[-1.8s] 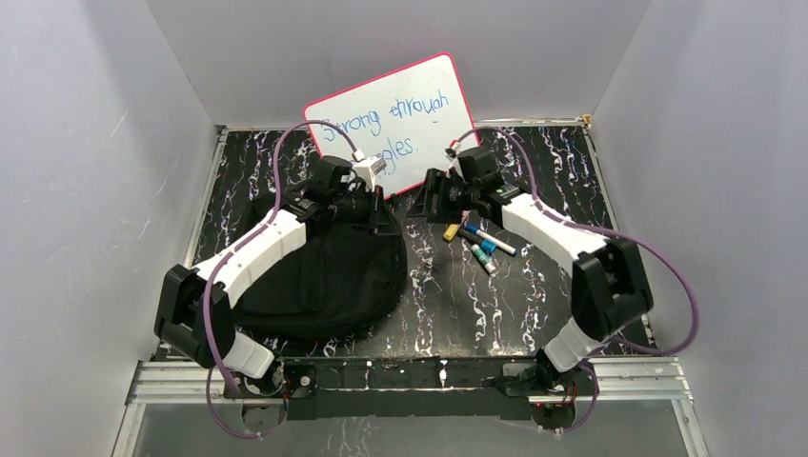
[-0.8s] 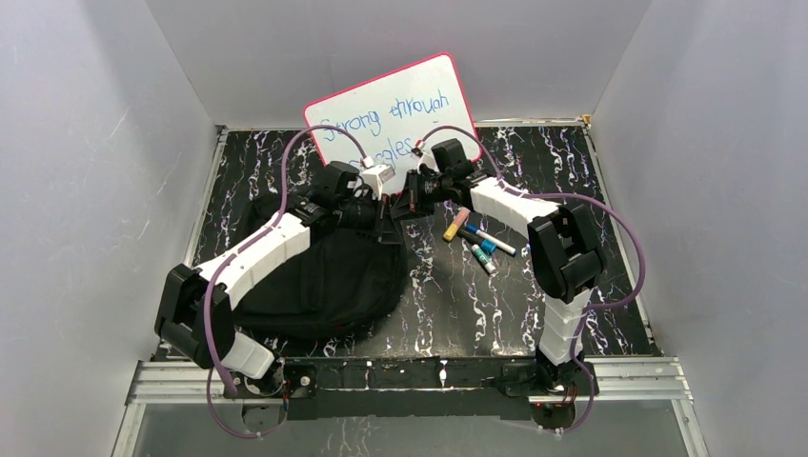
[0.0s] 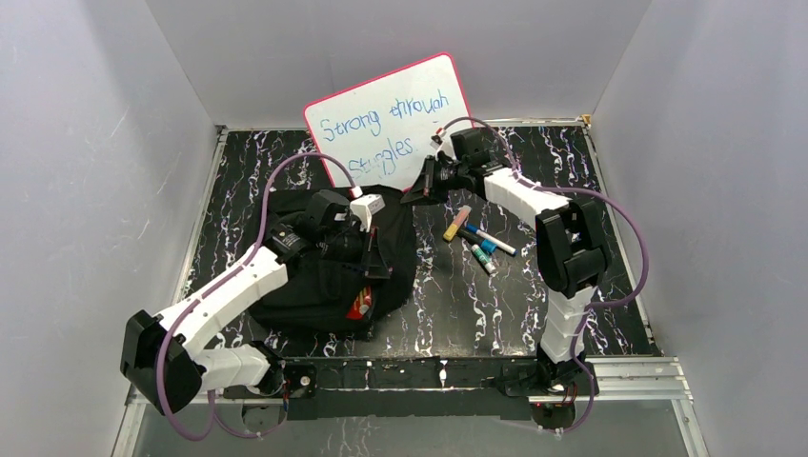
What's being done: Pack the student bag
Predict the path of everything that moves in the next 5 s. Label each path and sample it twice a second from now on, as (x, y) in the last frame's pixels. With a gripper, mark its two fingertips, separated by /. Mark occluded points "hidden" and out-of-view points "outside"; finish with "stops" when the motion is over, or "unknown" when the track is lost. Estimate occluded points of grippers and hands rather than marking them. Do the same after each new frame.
black backpack: (337, 261) (341, 255) (341, 261) (341, 263) (341, 262) (346, 257) (354, 251) (359, 250) (364, 251) stops
left gripper: (389, 278)/(386, 273) (381, 282)/(379, 277) (390, 278)/(387, 273) (395, 279)/(392, 274) (394, 282)/(391, 277) (387, 287)/(384, 282) (380, 290)/(377, 284) (377, 284)/(375, 275) (368, 259)/(369, 245) (317, 222)/(337, 213) (312, 232)/(331, 223)
right gripper: (401, 202)/(404, 198) (409, 196)/(412, 193) (422, 217)/(431, 203) (407, 252)/(418, 236) (405, 266)/(412, 256) (418, 258)/(421, 253) (431, 247)/(433, 243) (438, 246)/(440, 242) (448, 239)/(451, 233) (447, 220)/(454, 206) (372, 239)/(366, 221)

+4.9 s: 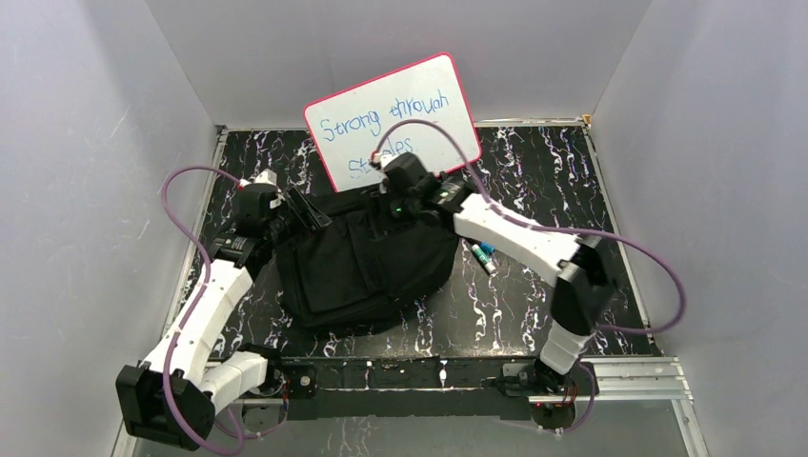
black backpack: (364, 256) (364, 256) (364, 256) (373, 258) (377, 259) stops
left gripper: (312, 231)/(331, 222) (312, 237)/(330, 227) (318, 238)/(336, 231) (327, 228)/(344, 222) (343, 222)/(357, 218) (350, 224)/(362, 221) (356, 226)/(364, 223) (361, 228)/(366, 226) (361, 230)/(366, 227) (362, 236)/(366, 234) (372, 253)/(376, 250)
right gripper: (375, 237)/(370, 220) (355, 252)/(342, 231) (366, 249)/(356, 237) (386, 238)/(381, 232) (390, 236)/(386, 231) (390, 236)/(386, 231) (390, 236)/(386, 231) (390, 236)/(386, 231) (389, 230)/(378, 226) (392, 216)/(380, 212) (382, 207)/(372, 204)

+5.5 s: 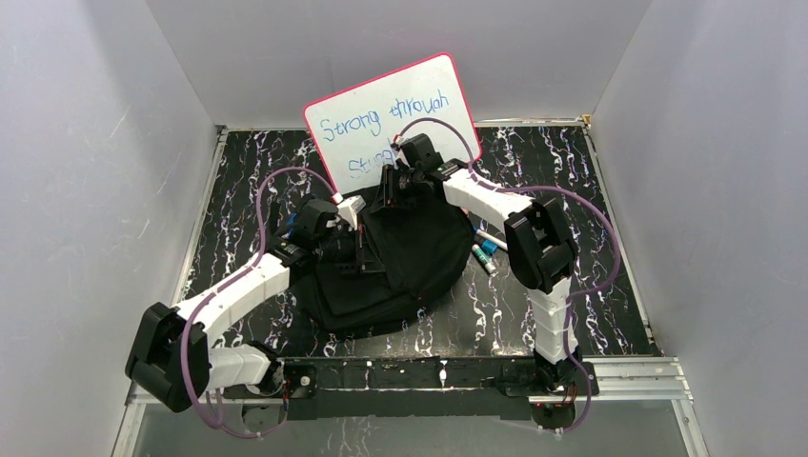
left gripper: (381, 271)/(385, 269) (386, 290)/(390, 288) (393, 309)/(396, 307) (375, 293)/(388, 284) (327, 234)/(347, 225) (325, 233)/(347, 224) (321, 235)/(341, 225) (323, 236)/(345, 226) (330, 238)/(352, 231) (361, 239)/(380, 233) (361, 244)/(390, 240)
right gripper: (381, 211)/(372, 208) (382, 209)/(373, 207) (382, 208)/(374, 206) (401, 195)/(386, 193) (445, 204)/(428, 204) (430, 216)/(413, 216) (376, 251)/(358, 230) (385, 250)/(374, 237) (396, 238)/(389, 231) (411, 233)/(406, 229) (417, 233)/(412, 229)

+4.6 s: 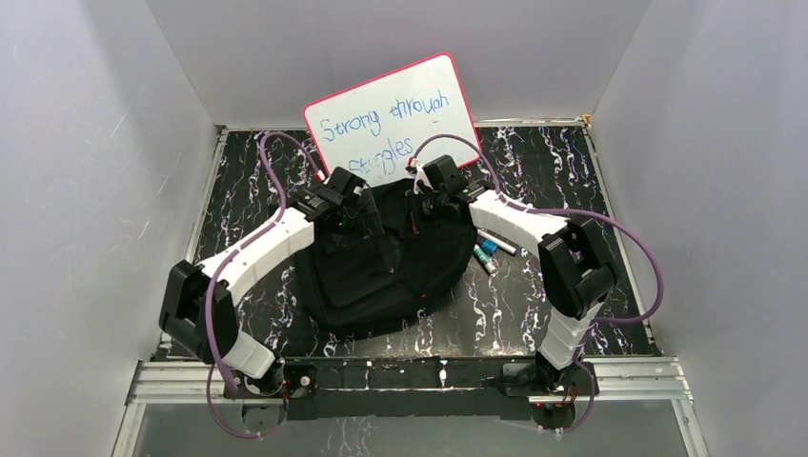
black backpack: (381, 260) (381, 260) (381, 260) (374, 264) (362, 269) stops
left gripper: (367, 239)/(385, 234) (359, 246)/(391, 242) (355, 246)/(384, 243) (343, 240)/(367, 238) (333, 233)/(347, 230) (332, 234)/(343, 231) stops
right gripper: (414, 232)/(409, 228) (418, 233)/(413, 230) (418, 234)/(413, 230) (411, 242)/(404, 238) (398, 244)/(388, 240) (431, 225)/(419, 219) (472, 217)/(459, 211) (472, 206)/(455, 200) (472, 212)/(456, 207) (466, 212)/(455, 209) (466, 197)/(456, 195)

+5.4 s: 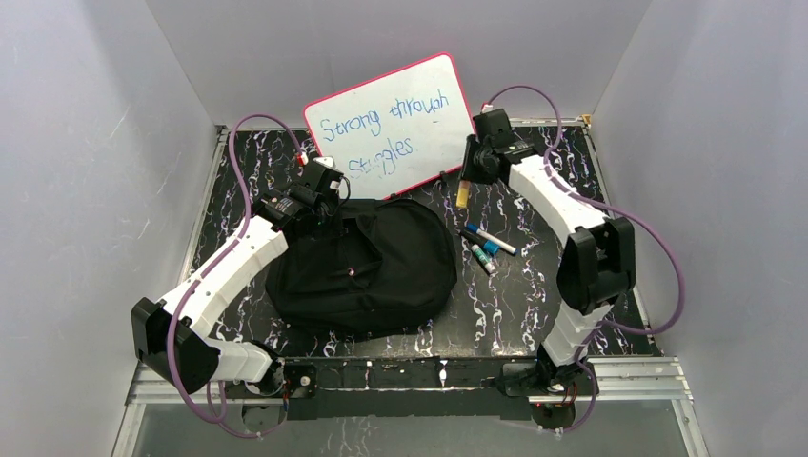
orange and yellow highlighter: (463, 191) (407, 215) (378, 221) (361, 231) (357, 240) hidden hidden hidden hidden hidden hidden
right gripper: (468, 182)/(460, 179) (409, 208)/(403, 203) (378, 217)/(374, 211) (360, 229)/(357, 222) (356, 238)/(353, 232) (355, 251)/(350, 239) (359, 259)/(352, 242) (395, 237)/(384, 223) (454, 246)/(443, 235) (486, 258)/(471, 251) (489, 261)/(476, 260)

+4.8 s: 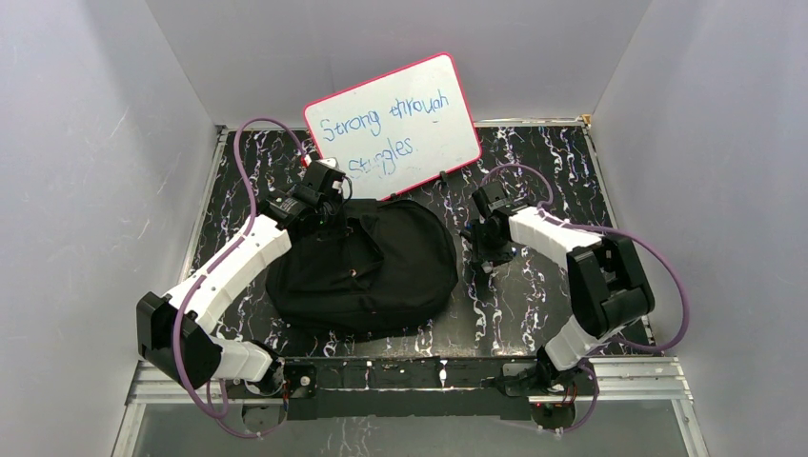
green and white glue stick: (482, 258) (482, 258) (448, 226) (400, 231) (365, 251) (360, 254) (363, 251) stops
white marker with blue cap: (491, 239) hidden hidden (534, 184) (541, 178) hidden hidden hidden (557, 162) hidden (532, 189)
left gripper: (333, 239)/(345, 236) (335, 239)/(346, 236) (337, 236)/(349, 233) (338, 235)/(350, 232) (338, 235)/(350, 232) (338, 237)/(350, 234) (340, 239)/(351, 237) (344, 241)/(356, 238) (348, 242)/(361, 240) (346, 240)/(359, 237) (341, 242)/(354, 239)
right gripper: (490, 261)/(475, 259) (487, 261)/(477, 261) (450, 235)/(445, 230) (403, 239)/(399, 232) (379, 247)/(370, 239) (453, 208)/(441, 199) (538, 168)/(526, 159) (547, 166)/(533, 158) (555, 165)/(541, 158) (548, 172)/(535, 163) (539, 177)/(524, 166)

